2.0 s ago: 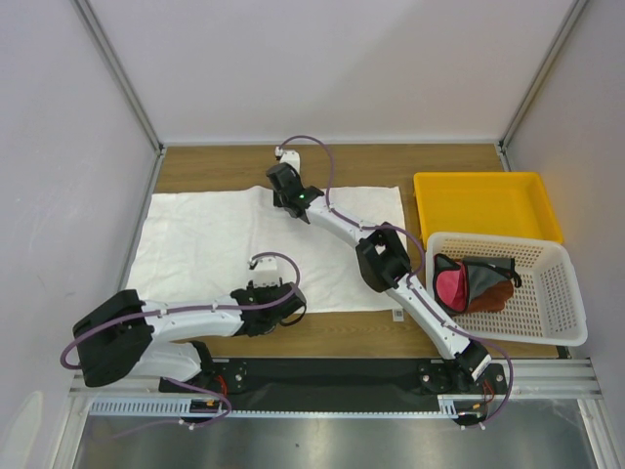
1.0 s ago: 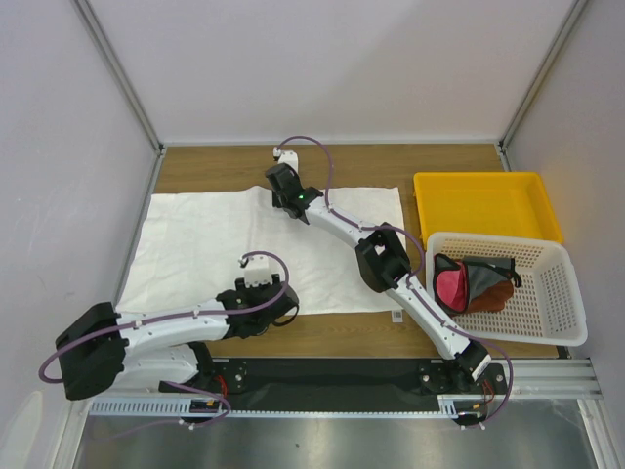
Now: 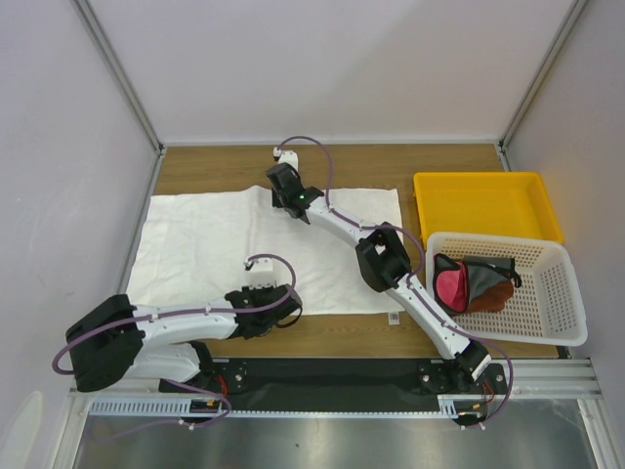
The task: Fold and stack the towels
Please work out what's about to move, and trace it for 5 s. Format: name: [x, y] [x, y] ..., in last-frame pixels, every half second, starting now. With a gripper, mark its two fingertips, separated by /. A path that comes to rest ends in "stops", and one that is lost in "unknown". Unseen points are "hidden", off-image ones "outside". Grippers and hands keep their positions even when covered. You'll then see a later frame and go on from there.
white towel: [268, 251] [268, 255] [267, 259] [268, 262] [268, 264] [268, 265] [268, 255] [264, 237] [230, 217] [209, 210] [190, 206]
robot's left gripper: [267, 303]/[267, 303] [263, 280]/[263, 280] [257, 297]/[257, 297] [256, 314]/[256, 314] [256, 315]/[256, 315] [255, 317]/[255, 317] [252, 318]/[252, 318] [241, 271]/[241, 271] [180, 234]/[180, 234] [153, 223]/[153, 223] [124, 203]/[124, 203]
robot's right gripper: [279, 196]/[279, 196] [266, 175]/[266, 175] [257, 167]/[266, 167] [254, 193]/[272, 192] [244, 198]/[264, 198] [249, 203]/[265, 203] [257, 200]/[257, 200] [249, 146]/[249, 146] [249, 102]/[249, 102] [247, 104]/[247, 104] [238, 102]/[238, 102]

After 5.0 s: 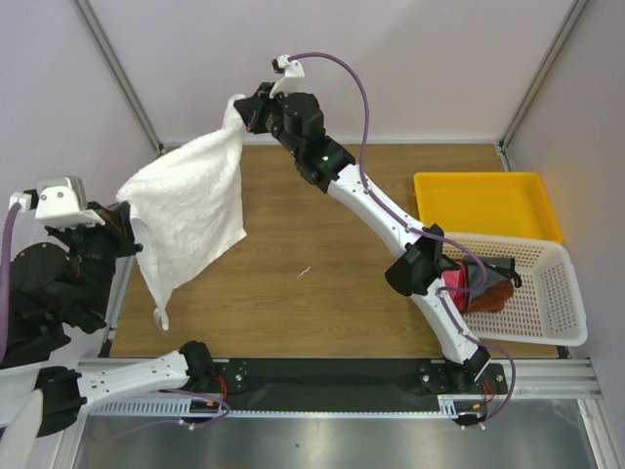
white towel: [188, 206] [268, 234] [312, 256] [315, 256] [314, 253] [312, 249] [309, 255] [306, 268] [299, 250] [292, 241] [292, 241]
robot's left gripper: [126, 200]/[126, 200] [288, 251]/[288, 251] [354, 292]/[354, 292] [310, 260]/[344, 269] [282, 246]/[314, 245] [287, 255]/[316, 252] [278, 270]/[306, 260] [276, 294]/[305, 283] [283, 285]/[314, 280] [247, 248]/[277, 235] [219, 278]/[241, 257]
robot's right gripper: [238, 102]/[238, 102] [311, 147]/[311, 147] [362, 175]/[362, 175] [360, 177]/[360, 177] [335, 164]/[335, 164] [330, 163]/[354, 161] [320, 206]/[344, 203] [336, 228]/[348, 226] [316, 193]/[316, 193] [294, 175]/[314, 169] [304, 207]/[325, 203]

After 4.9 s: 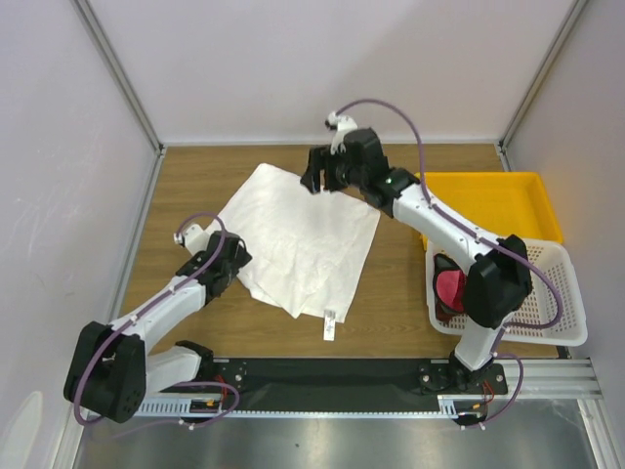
robot's left gripper: [217, 276]/[240, 255] [230, 272]/[246, 254] [237, 250]/[237, 249] [225, 269]/[248, 256] [212, 292]/[229, 274] [213, 278]/[222, 265] [225, 264]/[225, 264] [208, 254]/[208, 254] [191, 293]/[208, 273] [203, 267]/[219, 249] [195, 270]/[212, 250]
robot's right gripper: [303, 181]/[325, 176] [319, 243]/[338, 242] [324, 248]/[339, 248] [330, 242]/[343, 242] [330, 242]/[343, 243] [331, 243]/[343, 243] [332, 243]/[344, 243] [334, 243]/[345, 243] [341, 252]/[353, 252] [356, 262]/[371, 264] [347, 230]/[360, 231]

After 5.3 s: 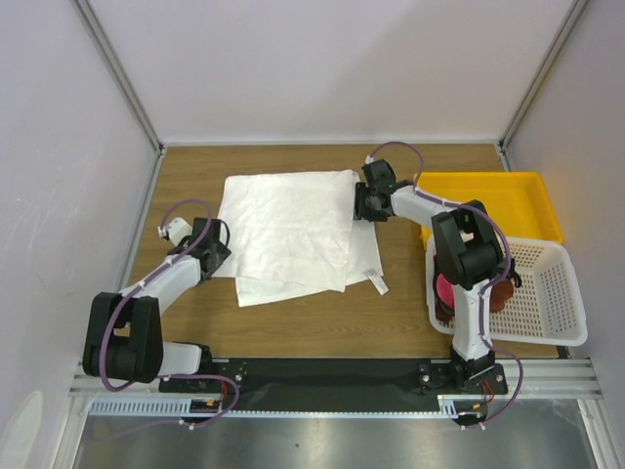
white towel: [296, 235] [303, 238] [305, 238] [305, 238] [305, 238] [305, 238] [305, 238] [305, 238] [305, 238] [307, 238] [312, 233]
robot's left gripper: [200, 273]/[217, 255] [204, 271]/[219, 255] [205, 267]/[216, 252] [212, 262]/[219, 253] [209, 271]/[219, 260] [215, 264]/[216, 263] [215, 266]/[215, 266] [215, 266]/[215, 266] [215, 266]/[215, 266] [215, 265]/[215, 265] [202, 198]/[202, 198]
robot's right gripper: [356, 218]/[370, 219] [360, 236]/[374, 237] [349, 261]/[363, 265] [348, 268]/[361, 273] [344, 281]/[358, 287] [345, 281]/[359, 287] [339, 292]/[356, 298] [334, 296]/[348, 303] [333, 296]/[341, 300] [344, 282]/[344, 282] [362, 190]/[362, 190]

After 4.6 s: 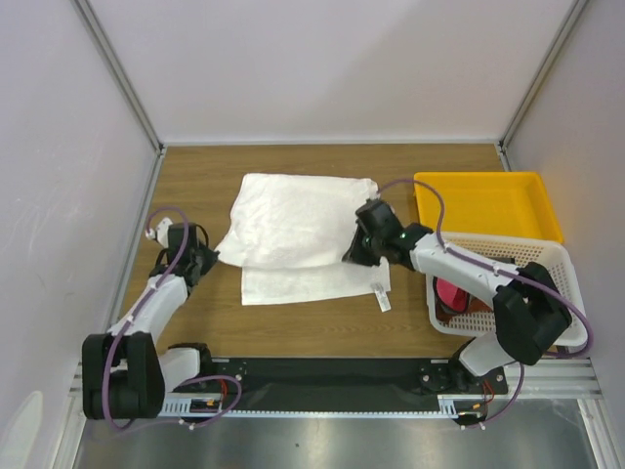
white towel: [308, 238] [313, 231] [323, 225] [329, 223] [331, 223] [332, 223] [333, 222] [333, 222] [334, 221] [333, 218] [327, 212]
robot's left gripper: [213, 255]/[213, 255] [201, 179]/[201, 179] [232, 148]/[233, 146] [330, 221]/[347, 210] [364, 234]/[378, 222] [375, 225]/[386, 212] [377, 230]/[387, 218] [380, 227]/[387, 218] [381, 221]/[381, 221] [332, 173]/[332, 173] [263, 146]/[263, 146]
robot's right gripper: [346, 260]/[346, 260] [369, 166]/[369, 166] [384, 121]/[384, 121] [384, 151]/[384, 151] [400, 160]/[400, 160] [401, 160]/[401, 160] [402, 160]/[402, 160] [403, 160]/[403, 160] [404, 160]/[404, 160] [405, 151]/[405, 151] [399, 150]/[399, 150]

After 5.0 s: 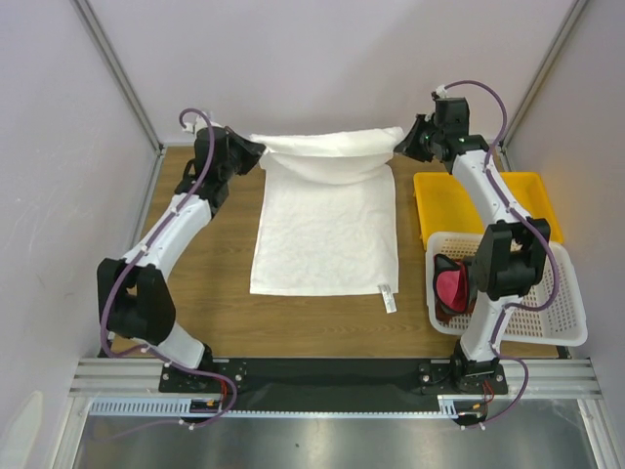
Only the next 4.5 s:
white towel: [327, 212] [328, 210] [328, 209] [327, 224] [326, 235] [325, 237] [324, 240] stops
robot's left gripper: [262, 146]/[262, 146] [270, 139]/[270, 139] [268, 130]/[268, 130] [262, 167]/[262, 167] [257, 219]/[257, 219] [256, 262]/[256, 262] [252, 282]/[252, 282] [228, 261]/[249, 246] [257, 206]/[277, 196] [274, 198]/[283, 194]
robot's right gripper: [399, 150]/[399, 150] [403, 146]/[403, 146] [408, 146]/[408, 146] [406, 185]/[406, 185] [404, 231]/[404, 231] [398, 272]/[398, 272] [393, 288]/[393, 288] [379, 260]/[400, 267] [368, 217]/[386, 223] [380, 208]/[388, 211]

